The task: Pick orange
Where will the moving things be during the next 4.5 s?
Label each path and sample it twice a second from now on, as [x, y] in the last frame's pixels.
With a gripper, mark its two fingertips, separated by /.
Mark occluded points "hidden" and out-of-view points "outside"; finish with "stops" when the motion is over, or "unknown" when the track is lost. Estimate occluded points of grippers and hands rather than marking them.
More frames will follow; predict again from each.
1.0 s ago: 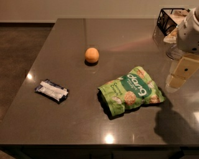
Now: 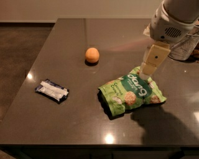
orange: [92, 55] [92, 55] [92, 55] [92, 55] [92, 55] [92, 55] [92, 56] [91, 51] [88, 41] [87, 33]
robot gripper: [143, 78]/[145, 33] [122, 70]/[129, 33] [101, 62]/[113, 32] [90, 62]/[103, 35] [83, 63]/[97, 37] [83, 63]/[94, 42] [87, 61]/[92, 50] [87, 56]/[92, 46] [84, 45]/[90, 35] [82, 37]/[88, 27]

